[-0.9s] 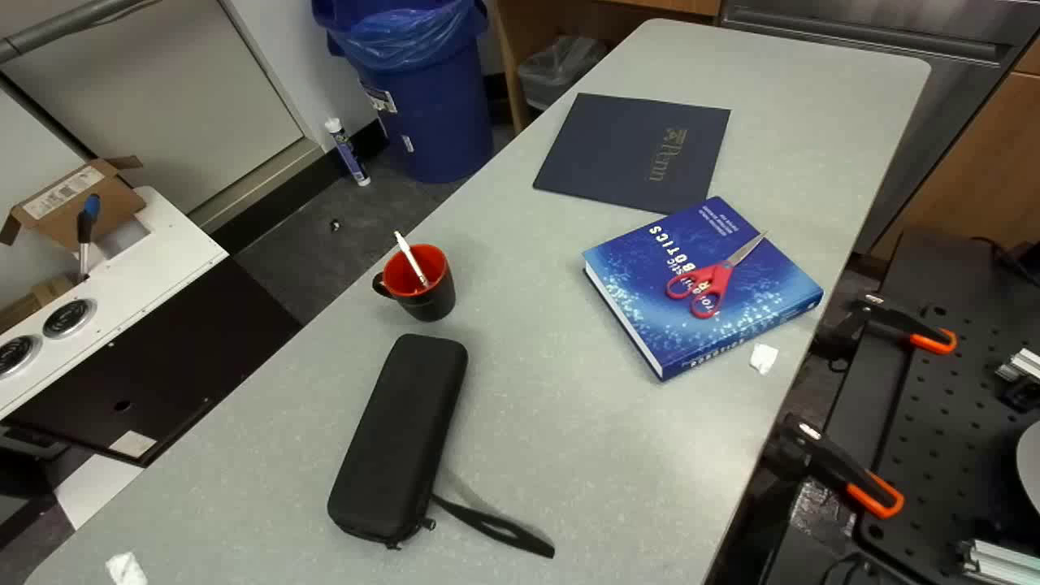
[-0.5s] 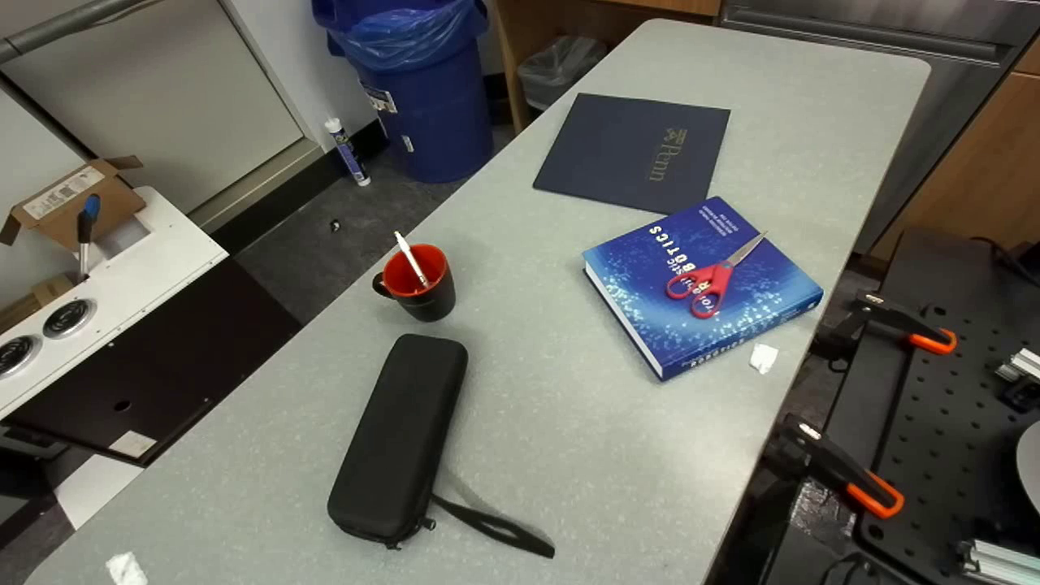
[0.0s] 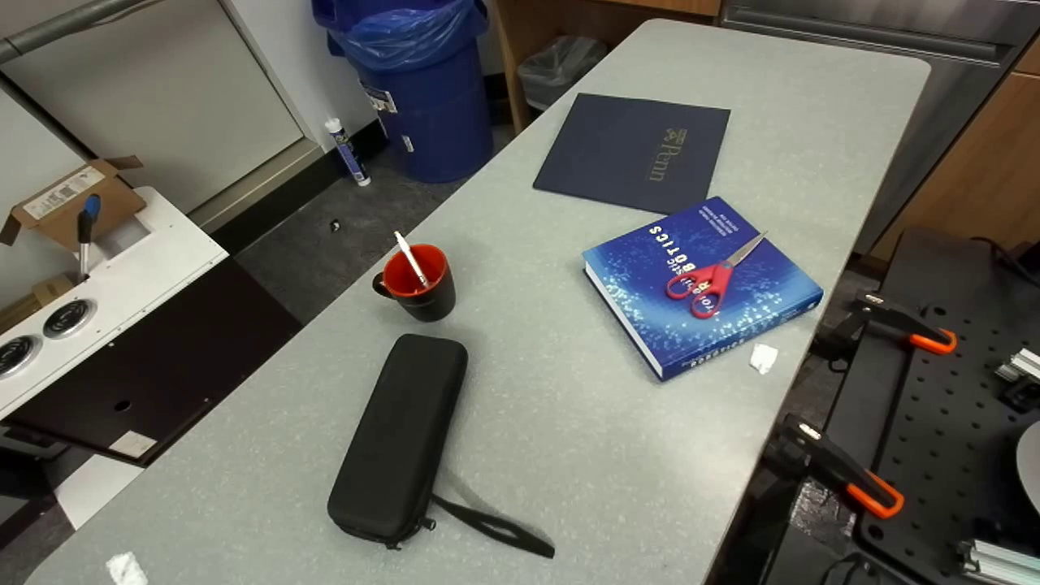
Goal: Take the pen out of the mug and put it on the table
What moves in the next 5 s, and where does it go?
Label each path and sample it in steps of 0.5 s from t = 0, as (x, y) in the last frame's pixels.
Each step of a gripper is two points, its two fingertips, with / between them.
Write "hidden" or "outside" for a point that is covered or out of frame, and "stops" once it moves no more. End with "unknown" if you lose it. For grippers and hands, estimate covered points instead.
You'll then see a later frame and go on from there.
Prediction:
white pen: (411, 260) (411, 260) (411, 260) (411, 260) (411, 260) (411, 260) (411, 260) (411, 260) (411, 260) (415, 259) (428, 242)
gripper: outside outside (541, 27)/(465, 52) (522, 47)/(446, 72) (442, 167)/(375, 196) (423, 187)/(359, 217) (423, 223)/(363, 252) (429, 222)/(371, 247) (428, 222)/(388, 240) (413, 227)/(406, 230) (409, 211)/(408, 212)

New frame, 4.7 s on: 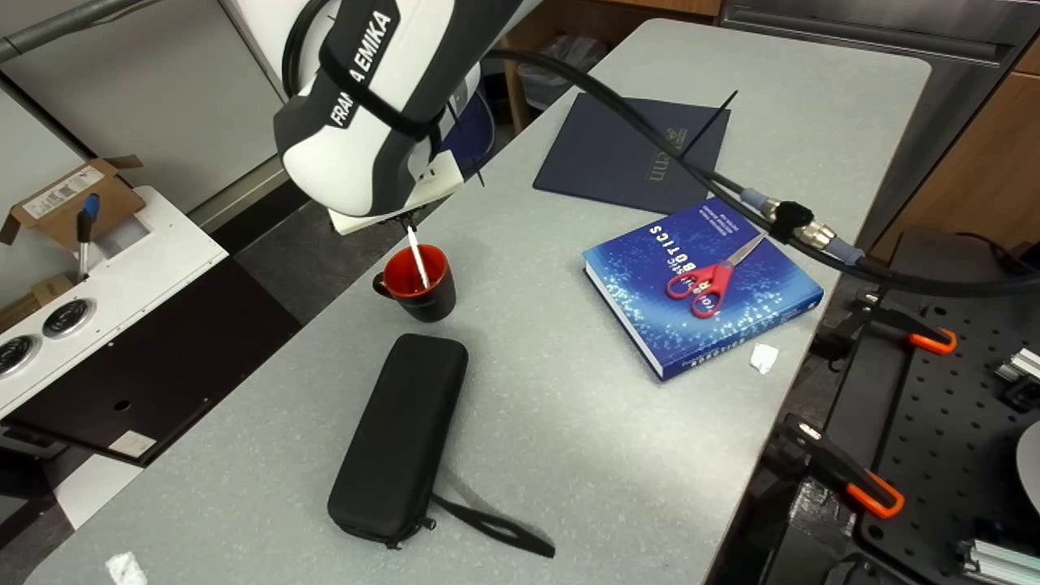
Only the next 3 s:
white pen: (418, 258) (438, 228) (458, 197) (472, 223) (486, 250) (498, 271) (501, 270)
gripper: (411, 225)/(411, 225) (398, 180)/(397, 180) (454, 155)/(453, 155) (503, 208)/(503, 208) (488, 228)/(484, 229) (490, 208)/(457, 216) (493, 201)/(444, 213)

